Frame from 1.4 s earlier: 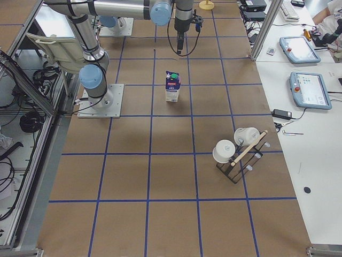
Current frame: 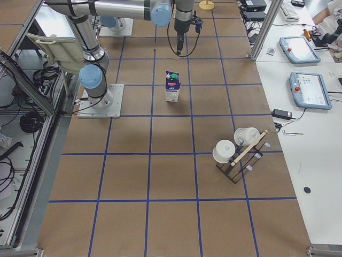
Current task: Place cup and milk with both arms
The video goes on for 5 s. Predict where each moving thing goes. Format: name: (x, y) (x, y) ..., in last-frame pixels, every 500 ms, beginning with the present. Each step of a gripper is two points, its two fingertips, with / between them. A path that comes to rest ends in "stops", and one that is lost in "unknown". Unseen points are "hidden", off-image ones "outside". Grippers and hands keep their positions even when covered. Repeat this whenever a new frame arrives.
robot's left gripper: outside outside outside outside outside outside outside (183, 7)/(182, 13) (178, 13)/(177, 19) (179, 16)/(179, 17) (183, 15)/(183, 15)
robot's right gripper: (179, 44)/(178, 55) (178, 46)/(178, 57) (179, 47)/(179, 58) (180, 46)/(179, 57) (179, 47)/(179, 57) (179, 47)/(178, 58) (179, 49)/(178, 59) (181, 53)/(180, 63) (181, 54)/(180, 64) (180, 54)/(179, 64) (177, 60)/(175, 70)

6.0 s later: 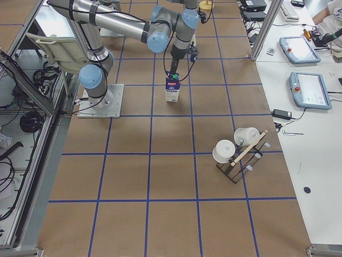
blue and white milk carton: (173, 87) (173, 87) (174, 86) (178, 85) (181, 84) (186, 76) (189, 68) (189, 61) (189, 58) stops
white cup: (191, 41) hidden hidden hidden hidden hidden (182, 52) stops
robot's left gripper: (191, 37)/(191, 37) (185, 51)/(185, 51) (185, 51)/(186, 54) (194, 33)/(196, 40) (193, 12)/(193, 18) outside/(185, 4) outside outside stops
robot's right gripper: (173, 67)/(170, 77) (171, 69)/(169, 79) (171, 72)/(170, 83) (172, 76)/(172, 84) (177, 76)/(177, 80) (185, 66)/(185, 70) (189, 53)/(189, 57) (189, 48)/(189, 51) (188, 48)/(188, 52) (191, 44)/(191, 52) (193, 37)/(194, 48)

